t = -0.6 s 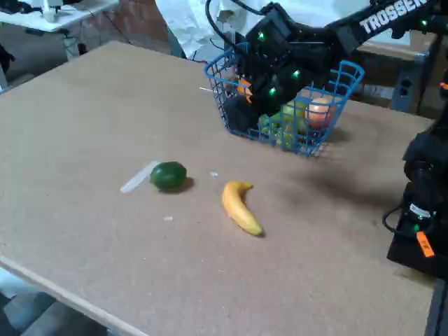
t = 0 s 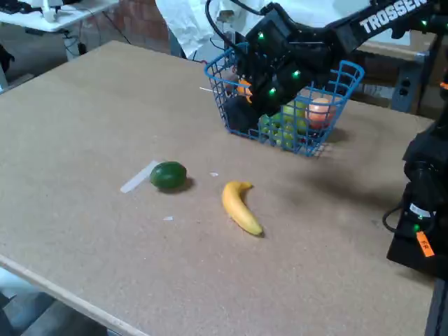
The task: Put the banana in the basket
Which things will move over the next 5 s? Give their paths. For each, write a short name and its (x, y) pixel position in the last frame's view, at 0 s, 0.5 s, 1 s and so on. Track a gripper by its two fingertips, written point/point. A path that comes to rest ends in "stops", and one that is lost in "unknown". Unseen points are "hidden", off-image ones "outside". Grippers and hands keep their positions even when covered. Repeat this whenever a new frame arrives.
gripper: (232, 124)/(239, 119) (232, 123)/(239, 120) (228, 129)/(238, 130) (224, 143)/(234, 145) (231, 154)/(247, 159) (232, 160)/(263, 168) (235, 175)/(270, 181) (228, 184)/(265, 191) (222, 186)/(260, 189) (218, 196)/(257, 197) (217, 199)/(255, 199)

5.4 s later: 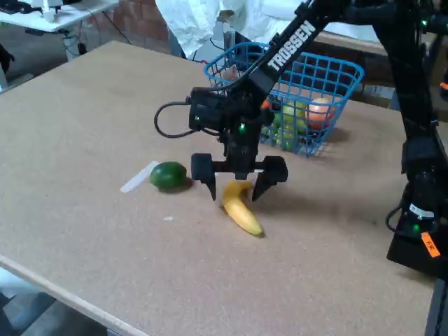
yellow banana: (238, 208) (238, 208) (229, 200) (185, 139) (217, 78) (249, 17) (276, 23) (271, 50) (267, 71) (271, 96) (275, 104)
gripper: (215, 201)/(252, 201) (227, 202)/(235, 202) (220, 194)/(222, 194) (174, 130)/(176, 130) (185, 40)/(187, 40) (244, 3)/(246, 4) (279, 11)/(281, 11) (273, 45)/(274, 46) (268, 67)/(269, 67) (270, 72)/(275, 73) (264, 49)/(287, 54)

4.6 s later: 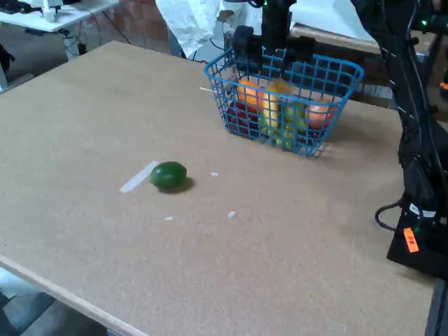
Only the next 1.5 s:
yellow banana: (272, 102) (275, 105) (278, 108) (281, 111)
gripper: (267, 71)/(279, 74) (265, 40)/(288, 46) (270, 9)/(294, 18) (271, 6)/(294, 16)

